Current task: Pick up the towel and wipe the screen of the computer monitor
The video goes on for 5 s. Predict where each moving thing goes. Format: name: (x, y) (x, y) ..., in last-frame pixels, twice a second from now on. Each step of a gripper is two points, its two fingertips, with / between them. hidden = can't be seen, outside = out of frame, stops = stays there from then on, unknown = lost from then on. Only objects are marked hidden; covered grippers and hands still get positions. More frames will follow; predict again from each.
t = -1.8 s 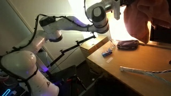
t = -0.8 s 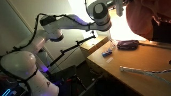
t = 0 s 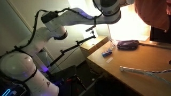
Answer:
orange towel: (156, 7) (159, 3) (159, 2) (160, 2) (159, 3) (156, 6) (153, 10) (152, 11) (155, 13) (161, 18) (161, 18)

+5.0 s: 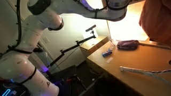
orange towel: (161, 18) (161, 13) (161, 10) (157, 12) (153, 14) (150, 17) (146, 15) (145, 10) (148, 5) (151, 2) (155, 3)

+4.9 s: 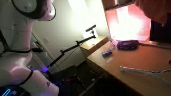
orange towel: (155, 3) (158, 2) (159, 2) (160, 4) (159, 6) (159, 5) (159, 6) (156, 24) (152, 57) stops
gripper: outside outside outside outside outside outside outside outside outside outside outside/(152, 6)

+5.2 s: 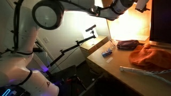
gripper: outside/(150, 9) (149, 4)/(142, 17) (144, 16)/(138, 27) (143, 27)/(136, 36) (144, 36)/(136, 43) (148, 44)/(140, 51) (152, 50)/(143, 56) (158, 50)/(148, 57) (162, 51)/(151, 57) (160, 53)/(151, 58) (150, 46)/(148, 47)

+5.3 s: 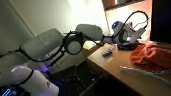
gripper: (141, 38)/(141, 38) (141, 33)/(138, 36) (150, 43)/(142, 49) (157, 49)/(146, 55) (161, 54)/(148, 59) (160, 55)/(148, 60) (155, 47)/(145, 53) (157, 39)/(147, 46) (157, 40)/(147, 48) (149, 46)/(140, 53) (153, 44)/(144, 52)

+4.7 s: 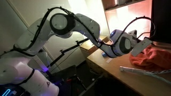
gripper: (153, 45)/(144, 53) (153, 44)/(144, 52) (158, 51)/(147, 58) (168, 61)/(154, 67) outside/(157, 70) outside/(158, 66) (163, 62)/(152, 68) (164, 63)/(154, 70) (168, 66)/(164, 69) (167, 66)/(167, 67) (162, 57)/(161, 57)

